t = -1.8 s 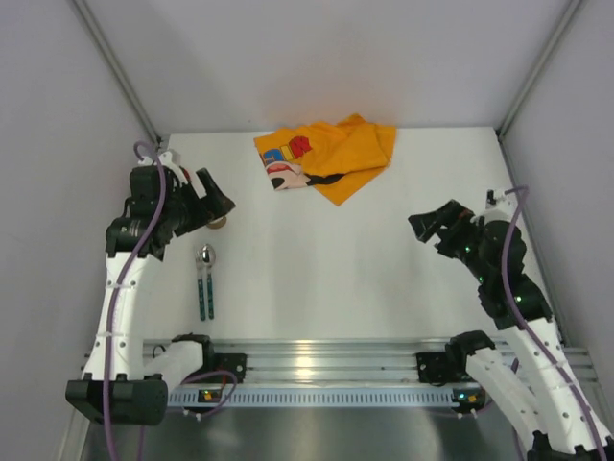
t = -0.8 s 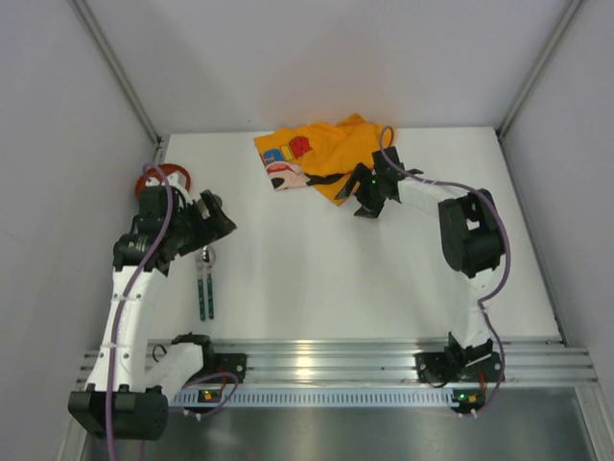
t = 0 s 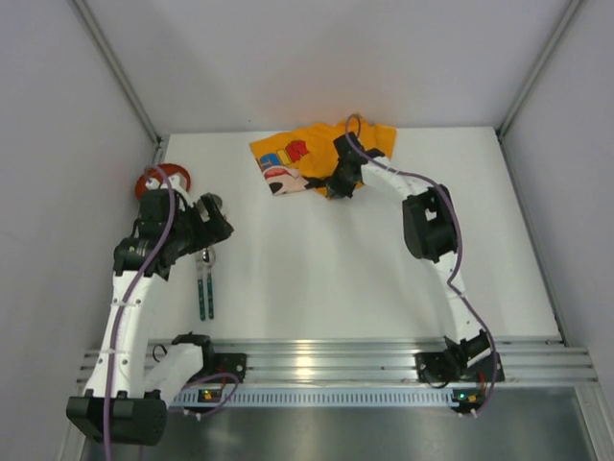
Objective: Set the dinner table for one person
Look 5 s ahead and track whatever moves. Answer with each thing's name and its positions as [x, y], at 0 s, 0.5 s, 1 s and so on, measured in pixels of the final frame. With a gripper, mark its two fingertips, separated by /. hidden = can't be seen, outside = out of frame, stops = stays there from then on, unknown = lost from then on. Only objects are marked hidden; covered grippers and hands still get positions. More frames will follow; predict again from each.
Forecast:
orange Mickey Mouse placemat: [322, 156] [327, 201] [339, 225] [345, 230] [352, 226] [360, 219] [360, 196] [360, 179] [357, 227] [352, 257] [345, 260]
robot's left gripper: [202, 241]/[232, 228] [246, 245]/[275, 237] [256, 280]/[285, 271] [279, 268]/[289, 265] [280, 225]/[280, 225] [272, 203]/[272, 203] [268, 194]/[268, 194] [255, 140]/[255, 140] [265, 277]/[265, 277] [246, 295]/[268, 283] [252, 247]/[281, 235]
robot's right gripper: [328, 198]/[328, 198] [362, 254]/[363, 254] [380, 254]/[380, 255] [383, 262]/[384, 262] [416, 267]/[417, 267] [431, 268]/[431, 268] [426, 229]/[426, 229] [451, 154]/[451, 154] [421, 322]/[421, 323] [421, 292]/[439, 306] [418, 272]/[444, 293]

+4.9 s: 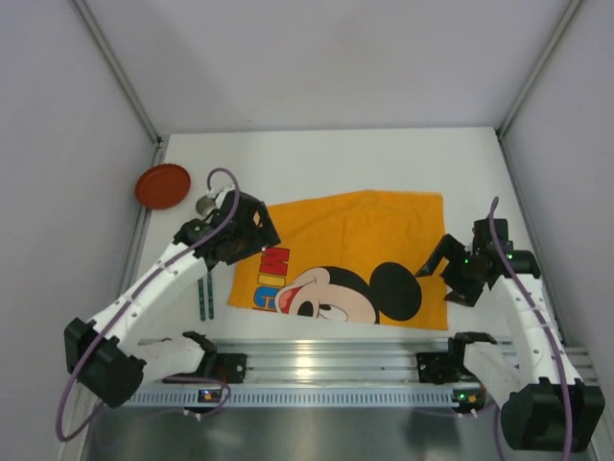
orange Mickey Mouse placemat: [345, 260] [345, 260] [343, 258] [334, 253] [321, 247] stops
metal cup: [211, 210] [211, 210] [211, 210] [211, 210] [211, 210] [211, 210] [211, 210] [211, 210] [211, 211] [249, 210] [308, 207]
robot's left gripper: [247, 253]/[277, 240] [274, 230]/[282, 227] [269, 213]/[270, 213] [249, 188]/[249, 188] [243, 191]/[243, 191] [252, 199]/[276, 186] [196, 180]/[226, 163] [173, 221]/[199, 202] [193, 223]/[202, 216] [208, 202]/[210, 201] [293, 209]/[295, 209]
robot's right gripper: [418, 275]/[445, 297] [428, 290]/[429, 290] [425, 288]/[426, 288] [423, 284]/[423, 284] [419, 255]/[419, 255] [411, 245]/[411, 246] [405, 227]/[427, 241] [409, 249]/[433, 262] [413, 262]/[436, 275] [403, 240]/[426, 250] [349, 208]/[373, 213]

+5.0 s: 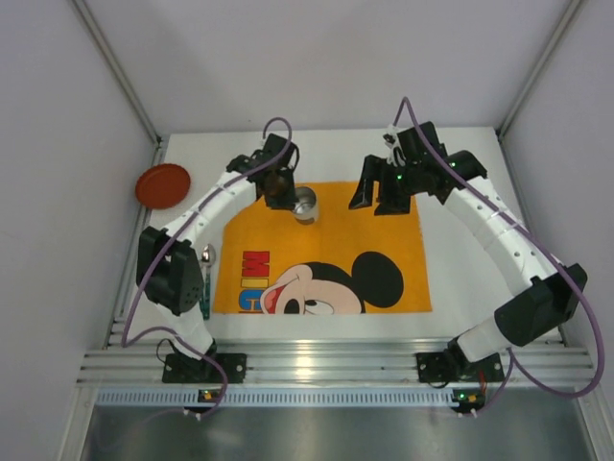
metal cup: [305, 206] [338, 233] [354, 257] [365, 240] [377, 191] [379, 192] stops
robot's left gripper: [289, 207]/[291, 207] [330, 238]/[332, 237] [338, 249]/[367, 248] [278, 232]/[315, 222] [218, 221]/[248, 210] [217, 218]/[245, 208] [201, 213]/[227, 198] [190, 168]/[216, 148] [164, 212]/[180, 187] [165, 217]/[179, 191] [163, 213]/[171, 187]
robot's right gripper: [351, 207]/[374, 212] [346, 229]/[367, 232] [370, 254]/[371, 254] [386, 240]/[387, 240] [391, 190]/[391, 190] [387, 193]/[406, 198] [396, 165]/[428, 177] [404, 206]/[438, 214] [413, 241]/[447, 244] [411, 247]/[447, 247] [411, 246]/[447, 247]

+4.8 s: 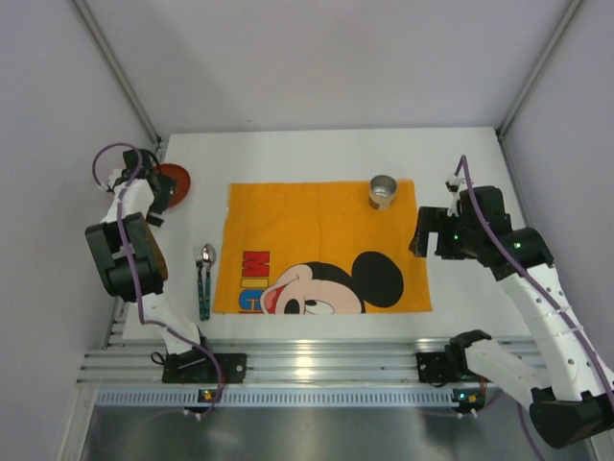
red plate: [163, 186] [163, 186] [165, 177] [198, 160] [257, 172] [305, 219] [316, 238] [317, 250] stops
robot's left gripper: [162, 220]/[173, 194] [168, 216]/[174, 192] [174, 199]/[175, 194] [190, 181]/[190, 181] [286, 182]/[286, 182] [283, 227]/[283, 227] [287, 251]/[290, 251] [231, 239]/[263, 232] [194, 274]/[213, 264] [202, 275]/[213, 269] [208, 274]/[209, 273]
robot's right gripper: [412, 246]/[448, 247] [412, 246]/[448, 247] [410, 245]/[446, 247] [413, 244]/[449, 247] [414, 247]/[450, 250] [411, 260]/[446, 264] [410, 262]/[444, 267] [407, 263]/[440, 268] [399, 262]/[431, 267] stops

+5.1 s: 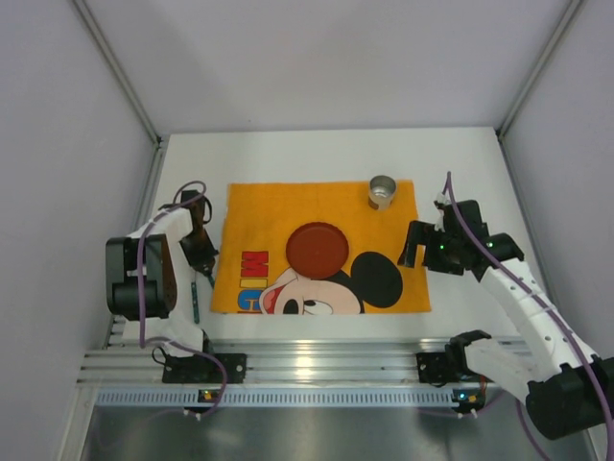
green-handled spoon: [206, 269] [193, 255] [251, 201] [354, 225] [380, 248] stops
green-handled fork: [194, 285] [190, 282] [189, 281] hidden [189, 281] [189, 281] hidden [189, 281] [189, 281] [181, 269] [173, 255]
robot's left gripper: [207, 273]/[208, 273] [187, 261]/[189, 260] [243, 175]/[245, 174] [360, 218]/[361, 218] [378, 240]/[379, 240] [373, 243]/[386, 242] [321, 195]/[355, 195] [170, 260]/[198, 244] [167, 282]/[192, 263] [181, 283]/[194, 273] [177, 269]/[178, 268]
robot's right gripper: [400, 262]/[433, 267] [399, 261]/[432, 267] [396, 234]/[429, 241] [402, 246]/[436, 253] [411, 258]/[446, 264] [411, 259]/[447, 264] [406, 261]/[440, 266] [396, 257]/[429, 262] [391, 260]/[424, 264] stops

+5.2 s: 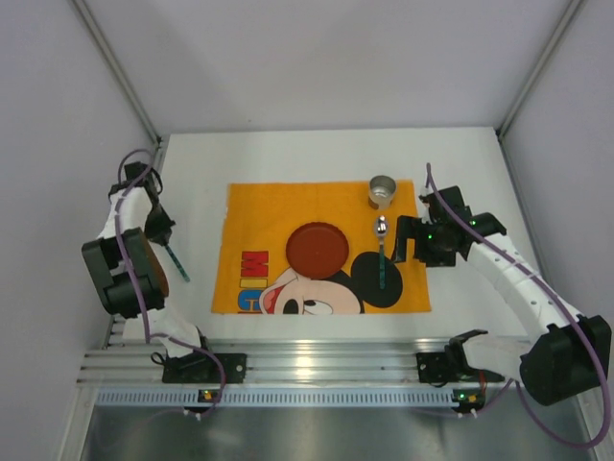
green-handled fork: [170, 251] [210, 238] [248, 240] [256, 240] stops
robot's left gripper: [165, 243]/[166, 243] [245, 220]/[246, 219] [257, 233]/[259, 233] [214, 209]/[237, 208] [198, 241]/[222, 239] [201, 229]/[230, 226] stops
robot's right gripper: [393, 260]/[426, 264] [396, 258]/[430, 261] [401, 262]/[435, 266] [401, 262]/[435, 266] [403, 262]/[438, 267] [398, 265]/[432, 270] [352, 238]/[384, 231] [345, 264]/[376, 248] [370, 258]/[405, 246] [363, 233]/[400, 224] [373, 202]/[413, 203]

